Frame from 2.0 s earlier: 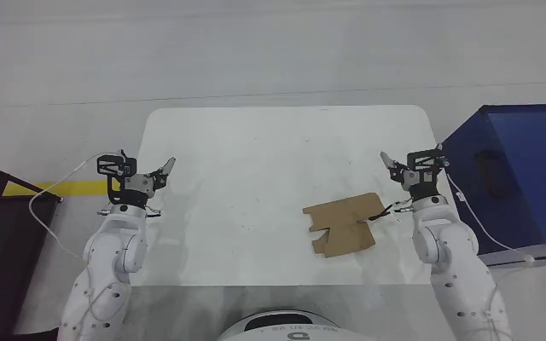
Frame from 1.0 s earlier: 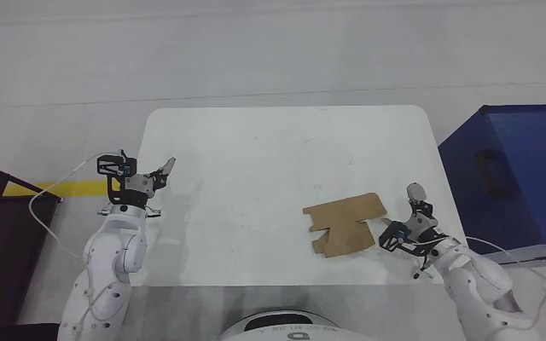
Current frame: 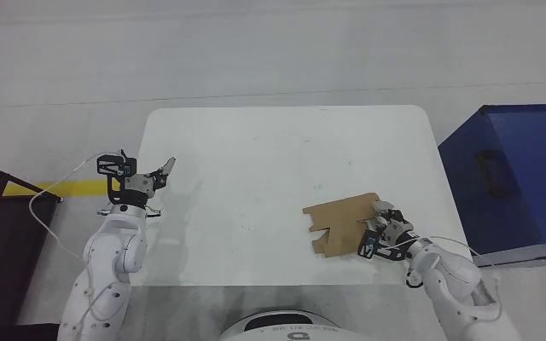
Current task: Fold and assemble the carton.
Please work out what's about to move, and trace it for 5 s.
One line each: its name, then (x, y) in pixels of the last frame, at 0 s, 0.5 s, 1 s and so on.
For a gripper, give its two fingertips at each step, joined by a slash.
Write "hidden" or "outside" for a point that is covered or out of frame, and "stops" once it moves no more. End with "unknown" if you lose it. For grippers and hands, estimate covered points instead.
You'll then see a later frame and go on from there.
brown cardboard carton: (343, 223) (339, 209) (329, 180) (355, 169) (415, 129) (423, 101) (339, 142) (327, 95) (353, 80) (384, 78) (414, 77)
robot's right gripper: (368, 222)/(377, 199) (358, 186)/(358, 186) (369, 170)/(369, 170) (405, 142)/(406, 142) (481, 113)/(482, 114) (486, 110)/(487, 110) (337, 108)/(338, 107) (300, 113)/(300, 113) (307, 112)/(307, 112) (395, 75)/(396, 74) (461, 76)/(462, 76)

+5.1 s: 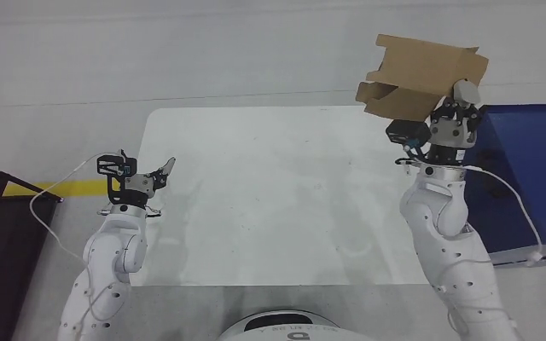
brown cardboard carton: (421, 77) (379, 90) (345, 100) (323, 107) (301, 113) (290, 118) (286, 123) (283, 129) (282, 125) (286, 117) (289, 115)
robot's left gripper: (120, 152)/(176, 159) (120, 152)/(176, 159) (113, 149)/(172, 156) (233, 158)/(270, 201) (268, 150)/(304, 200) (262, 126)/(313, 175) (238, 105)/(297, 144) (234, 110)/(289, 153) (216, 101)/(274, 139) (231, 94)/(290, 139) (231, 95)/(289, 138)
robot's right gripper: (462, 77)/(463, 77) (433, 77)/(434, 77) (391, 88)/(392, 88) (336, 90)/(337, 90) (310, 102)/(310, 102) (311, 111)/(312, 110) (307, 119)/(307, 118) (303, 119)/(303, 118) (297, 124)/(297, 123) (302, 123)/(303, 123) (305, 116)/(305, 116)

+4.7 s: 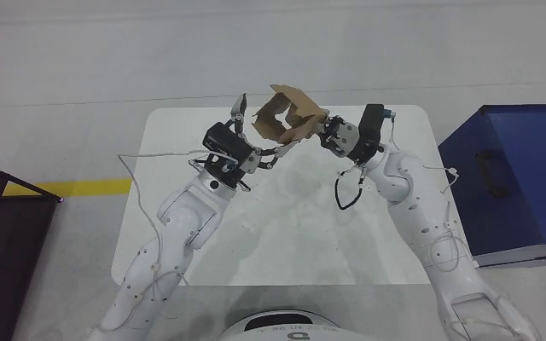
brown cardboard carton: (289, 115) (289, 115) (299, 112) (314, 110) (311, 116) (308, 122) (305, 127) (307, 128) (309, 126) (308, 126) (303, 129)
robot's left gripper: (242, 94)/(300, 142) (220, 95)/(279, 136) (206, 105)/(265, 145) (175, 95)/(242, 134) (191, 58)/(258, 111) (204, 71)/(257, 102) (229, 65)/(277, 96) (249, 71)/(297, 106) (260, 87)/(303, 127) (251, 79)/(295, 120) (246, 65)/(293, 106)
robot's right gripper: (305, 116)/(305, 115) (303, 120)/(303, 120) (313, 109)/(313, 109) (317, 108)/(318, 107) (314, 120)/(314, 120) (317, 120)/(317, 119) (313, 123)/(313, 123) (313, 126)/(313, 126) (316, 123)/(316, 123) (318, 123)/(318, 122) (312, 125)/(312, 124)

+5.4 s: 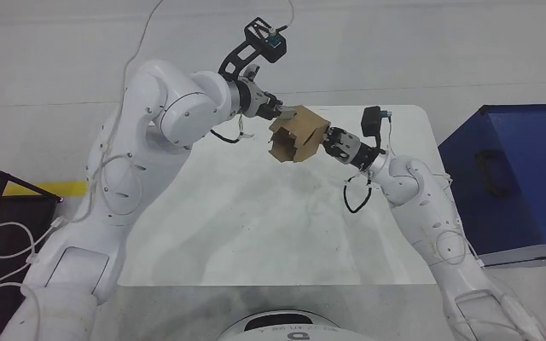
robot's left gripper: (252, 74)/(296, 116) (250, 87)/(294, 130) (246, 106)/(288, 144) (249, 115)/(269, 129) (271, 131)/(281, 143) (267, 127)/(276, 140) (256, 121)/(265, 155) (240, 74)/(280, 106) (254, 81)/(293, 121) (268, 88)/(297, 118) (268, 90)/(301, 127)

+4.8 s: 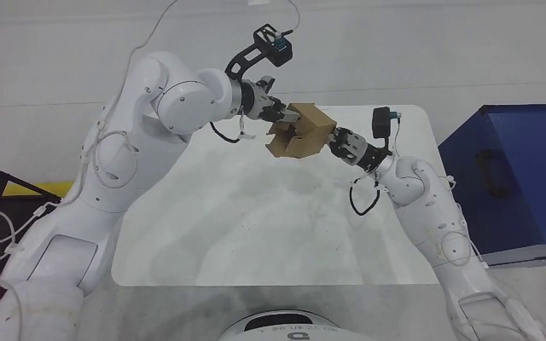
robot's left gripper: (268, 87)/(299, 120) (272, 95)/(307, 141) (271, 96)/(304, 143) (222, 95)/(257, 124) (243, 107)/(280, 138) (248, 115)/(283, 146) (231, 115)/(269, 146) (240, 114)/(279, 147) (257, 122)/(282, 142) (254, 117)/(286, 144) (253, 113)/(291, 163)

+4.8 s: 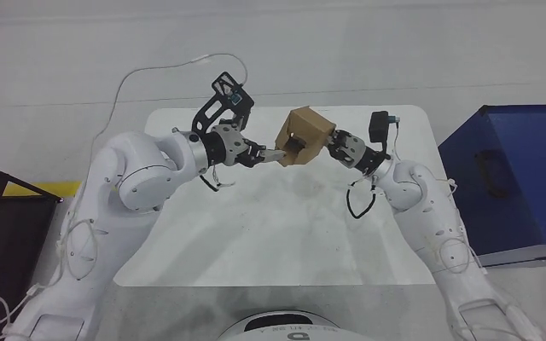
brown cardboard carton: (305, 136) (305, 138) (307, 139) (310, 139) (310, 141) (310, 144) (311, 148) (310, 148) (310, 142) stops
robot's left gripper: (247, 112)/(286, 157) (255, 108)/(295, 154) (271, 114)/(307, 163) (264, 112)/(300, 162) (266, 104)/(305, 152) (271, 116)/(308, 165) (277, 119)/(316, 166) (273, 113)/(314, 155) (250, 136)/(261, 168) (270, 135)/(287, 175) (281, 138)/(289, 169)
robot's right gripper: (313, 129)/(313, 129) (314, 132)/(314, 131) (316, 133)/(316, 132) (317, 134)/(317, 134) (319, 135)/(320, 135) (318, 138)/(318, 137) (318, 142)/(318, 141) (317, 141)/(318, 141) (318, 134)/(318, 134) (312, 136)/(313, 135) (313, 137)/(314, 137)

